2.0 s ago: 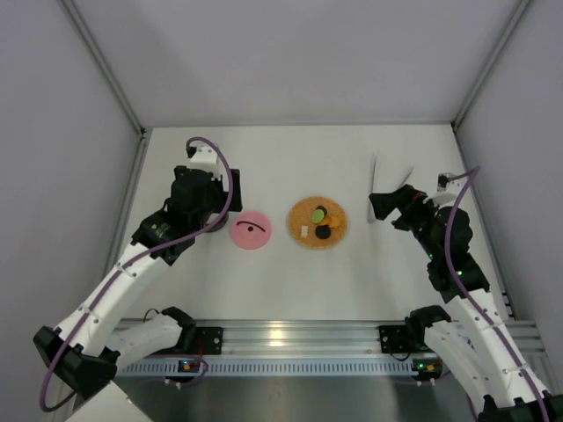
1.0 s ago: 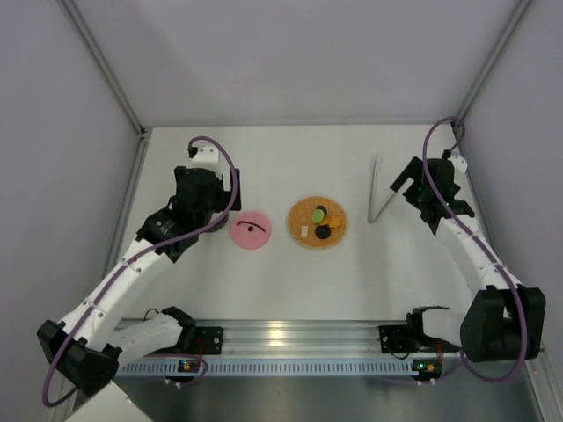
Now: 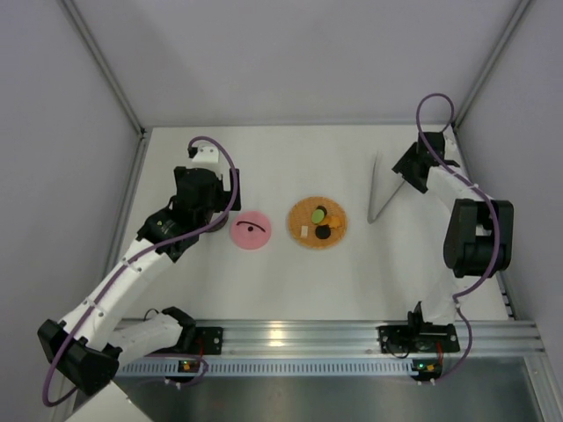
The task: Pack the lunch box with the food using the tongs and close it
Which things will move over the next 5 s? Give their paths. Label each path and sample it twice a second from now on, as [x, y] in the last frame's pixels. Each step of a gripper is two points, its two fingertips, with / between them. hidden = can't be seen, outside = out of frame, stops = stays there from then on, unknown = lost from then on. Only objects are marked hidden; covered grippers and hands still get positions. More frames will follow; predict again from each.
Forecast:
metal tongs: [385, 186] [385, 186] [389, 183] [364, 173] [337, 175] [330, 174] [321, 174] stops
robot's left gripper: [200, 188]/[234, 189] [200, 188]/[234, 189] [200, 188]/[235, 190] [228, 193]/[259, 199] [275, 196]/[294, 203] [300, 196]/[309, 204] [308, 197]/[317, 205] [318, 197]/[327, 205] [323, 194]/[330, 202] [327, 192]/[334, 200] [328, 196]/[335, 203]
robot's right gripper: [398, 173]/[414, 185] [397, 185]/[409, 193] [402, 191]/[402, 191] [367, 169]/[367, 169] [344, 171]/[345, 171] [330, 170]/[330, 170] [317, 168]/[317, 168] [314, 167]/[314, 167] [310, 166]/[310, 167] stops

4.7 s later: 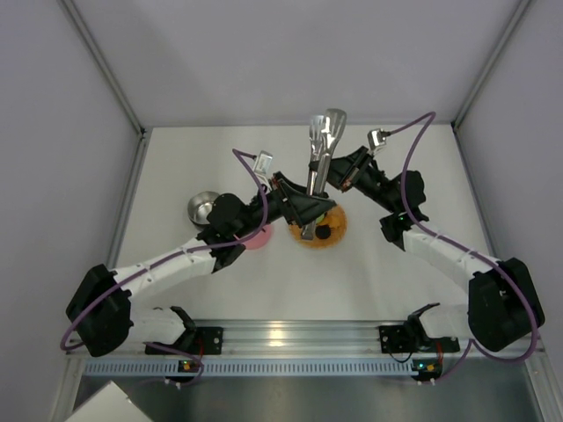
metal tongs: [319, 173] [318, 176] [317, 179] [310, 180] [300, 180] [294, 196] [299, 211] [307, 223] [310, 234] [310, 240] [309, 242]
robot's left gripper: [328, 194]/[335, 201] [328, 197]/[334, 203] [327, 201]/[333, 207] [322, 204]/[328, 211] [308, 201]/[314, 210] [287, 208]/[300, 211] [293, 231]/[308, 234] [301, 236]/[316, 240] [300, 245]/[314, 249] [299, 250]/[313, 255] [301, 253]/[311, 257]
robot's right gripper: [310, 163]/[310, 163] [308, 165]/[308, 165] [310, 169]/[310, 169] [316, 168]/[316, 170] [335, 172]/[339, 175] [374, 187]/[385, 189] [377, 196]/[389, 198] stops

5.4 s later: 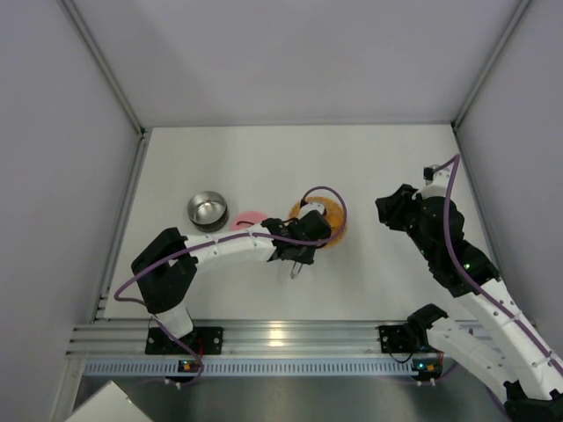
metal tongs: [308, 243] [304, 242] [293, 235] [273, 224] [221, 220] [210, 228] [226, 224] [280, 226] [295, 247] [291, 256] [292, 260]
robot's left gripper: [301, 254]/[308, 257] [297, 254]/[303, 255] [294, 250]/[300, 252] [271, 235]/[277, 236] [212, 231]/[219, 229] [207, 240]/[220, 237] [216, 233]/[230, 231] [274, 245]/[291, 250] [280, 258]/[298, 263] [275, 265]/[292, 270] [278, 270]/[293, 275]
robot's right gripper: [378, 199]/[386, 201] [379, 199]/[386, 201] [378, 200]/[385, 201] [376, 200]/[382, 201] [372, 202]/[378, 203] [369, 203]/[375, 204] stops

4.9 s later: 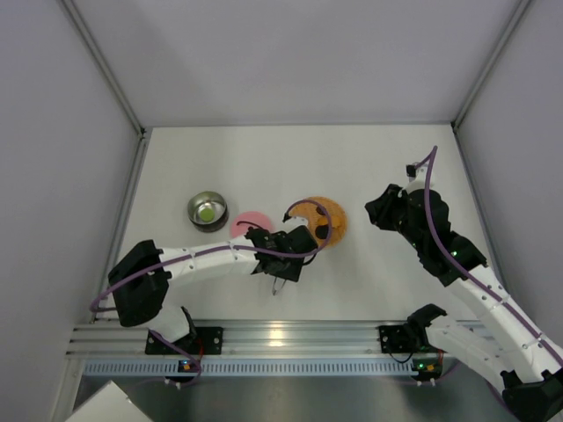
metal tongs: [292, 260] [291, 261] [291, 261] [264, 237] [233, 226] [210, 232] [237, 224] [282, 233] [296, 241] [306, 246] [309, 249]
robot's left gripper: [278, 269]/[293, 274] [281, 273]/[291, 276] [282, 272]/[290, 275] [276, 256]/[285, 258] [218, 231]/[227, 229] [206, 243]/[218, 240] [209, 239]/[223, 236] [270, 247]/[286, 252] [292, 260]/[308, 267] [294, 258]/[310, 264] [293, 257]/[308, 263]

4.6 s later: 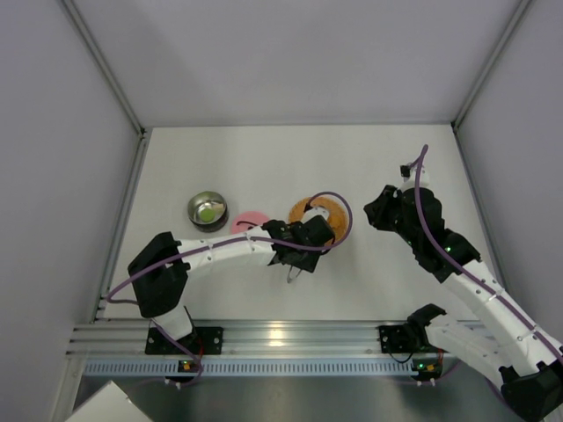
metal tongs: [309, 248] [309, 250] [309, 251] [310, 254] [311, 256] [310, 252] [308, 251] [306, 262] stops
robot's left gripper: [294, 257]/[310, 264] [293, 256]/[307, 262] [292, 258]/[306, 264] [293, 260]/[308, 266] [295, 263]/[310, 269] [295, 259]/[310, 265] [292, 262]/[309, 269] [292, 275]/[307, 281] [296, 277]/[311, 283] [298, 277]/[312, 282] [303, 275]/[314, 279]

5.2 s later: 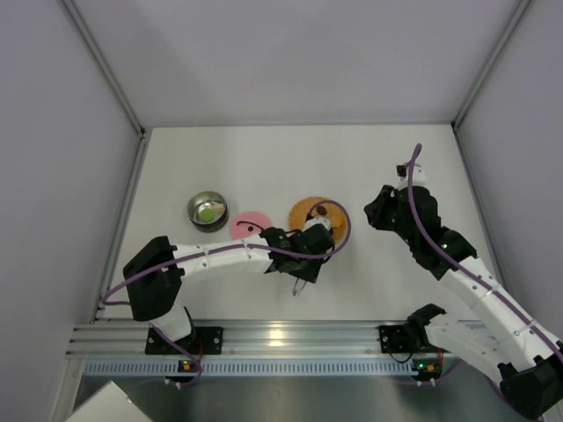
metal tongs: [311, 259] [309, 258] [307, 256] [307, 254] [308, 253] [309, 253] [309, 252] [307, 252] [299, 247] [268, 223] [226, 223]
black round cookie: [325, 231] [325, 231] [325, 231] [325, 231] [325, 231] [325, 231] [325, 231] [321, 229] [313, 223] [276, 192] [227, 190]
robot's left gripper: [303, 272]/[314, 276] [300, 268]/[311, 272] [302, 268]/[308, 270] [295, 264]/[311, 270] [297, 267]/[314, 273] [296, 267]/[313, 270] [300, 270]/[314, 272] [300, 270]/[311, 272] [293, 265]/[303, 266] [267, 241]/[277, 242] [224, 237]/[235, 234]

